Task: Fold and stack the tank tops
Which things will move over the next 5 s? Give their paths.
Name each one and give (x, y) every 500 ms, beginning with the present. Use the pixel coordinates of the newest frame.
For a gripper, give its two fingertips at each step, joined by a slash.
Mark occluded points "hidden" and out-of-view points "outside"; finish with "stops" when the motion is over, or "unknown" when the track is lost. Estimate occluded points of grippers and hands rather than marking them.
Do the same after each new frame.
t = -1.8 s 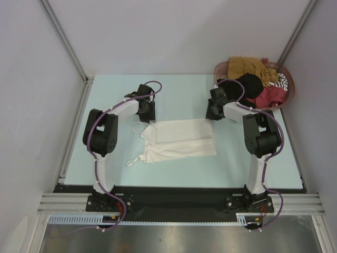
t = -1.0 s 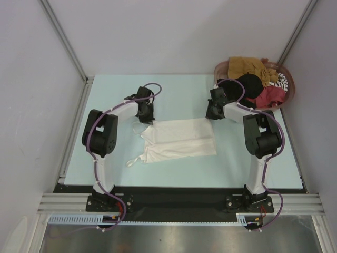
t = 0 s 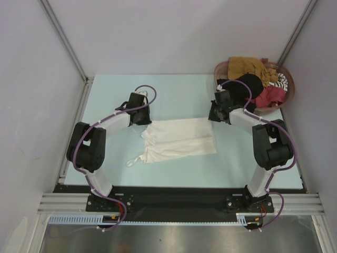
white tank top: (179, 140) (179, 142) (179, 144) (179, 146) (178, 148) (176, 148) (175, 149) stops
left gripper: (152, 122)/(150, 123) (152, 129)/(150, 130) (152, 136)/(151, 138) (151, 145)/(149, 146) (150, 154)/(147, 156) (150, 159)/(146, 162) (153, 154)/(147, 157) (144, 144)/(138, 148) (142, 142)/(136, 146) (139, 141)/(136, 143) (134, 140)/(130, 143)
right gripper: (209, 119)/(210, 120) (211, 123)/(212, 124) (212, 126)/(213, 128) (214, 133)/(215, 135) (214, 141)/(216, 144) (213, 144)/(216, 148) (210, 144)/(214, 147) (211, 148)/(216, 152) (208, 142)/(213, 144) (207, 139)/(210, 140) (209, 139)/(210, 140)

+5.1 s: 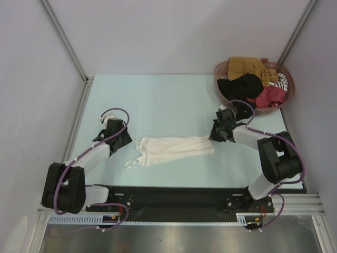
white tank top: (173, 149) (182, 147) (186, 146) (186, 146) (186, 146) (185, 146) (184, 146) (183, 147) (178, 150) (175, 146) (170, 137)
left gripper: (132, 140)/(127, 144) (127, 131)/(139, 147) (137, 141)/(150, 156) (152, 151)/(143, 166) (153, 138)/(145, 156) (154, 127)/(146, 142) (150, 138)/(148, 141) (145, 139)/(143, 140) (136, 139)/(134, 140) (136, 124)/(134, 125) (145, 103)/(143, 103)
right gripper: (209, 139)/(210, 140) (218, 139)/(219, 140) (221, 141)/(223, 142) (221, 140)/(222, 142) (221, 141)/(222, 142) (221, 141)/(222, 143) (220, 142)/(221, 143) (219, 145)/(220, 146) (219, 150)/(220, 151) (214, 154)/(215, 156) (201, 159)/(202, 161)

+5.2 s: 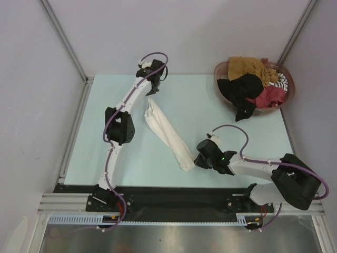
white tank top: (167, 133) (163, 134) (164, 140) (164, 143) (165, 143) (165, 143) (165, 143) (165, 143) (167, 141) (170, 136) (170, 135)
left gripper: (149, 95)/(147, 95) (164, 94)/(162, 94) (175, 97)/(165, 96) (167, 99)/(153, 100) (152, 122)/(140, 124) (149, 132)/(139, 137) (157, 121)/(149, 126) (156, 119)/(152, 122) (152, 116)/(149, 119) (151, 119)/(145, 124) (137, 91)/(145, 110)
right gripper: (194, 162)/(195, 163) (174, 168)/(174, 170) (166, 171)/(167, 175) (175, 170)/(178, 176) (176, 163)/(181, 167) (175, 148)/(182, 150) (171, 123)/(178, 126) (172, 119)/(177, 121) (176, 115)/(179, 117) (178, 109)/(187, 113) (181, 110)/(193, 115)

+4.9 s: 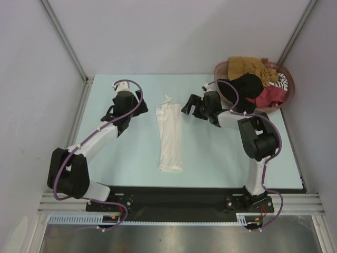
left gripper: (140, 91)/(147, 110) (118, 89)/(129, 106) (138, 93)/(144, 110) (154, 107)/(159, 119) (161, 126)/(169, 141) (156, 115)/(161, 136) (158, 108)/(161, 126) (160, 104)/(162, 116) (160, 110)/(161, 113) (159, 107)/(160, 110) (154, 108)/(158, 120)
right gripper: (182, 110)/(194, 115) (180, 106)/(192, 115) (165, 113)/(177, 121) (170, 123)/(181, 134) (179, 139)/(187, 151) (187, 134)/(192, 141) (182, 125)/(187, 128) (179, 116)/(184, 118) (179, 112)/(181, 114) (181, 109)/(182, 110) (180, 121)/(185, 123)

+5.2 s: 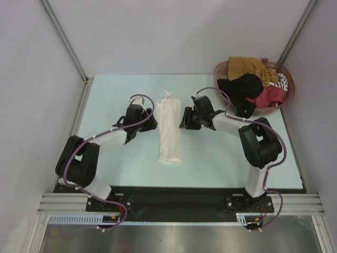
left gripper: (151, 109)/(157, 125) (150, 114)/(157, 130) (150, 118)/(157, 132) (150, 118)/(158, 132) (150, 122)/(157, 137) (149, 125)/(157, 140) (149, 125)/(157, 140) (154, 132)/(163, 147) (155, 139)/(165, 153) (163, 149)/(169, 157) (168, 156)/(172, 159)
right gripper: (180, 126)/(186, 129) (178, 132)/(184, 134) (178, 135)/(182, 137) (184, 136)/(187, 138) (183, 140)/(189, 142) (182, 147)/(185, 148) (187, 145)/(191, 148) (187, 150)/(193, 152) (191, 154)/(192, 155) (193, 156)/(194, 157) (194, 158)/(196, 159)

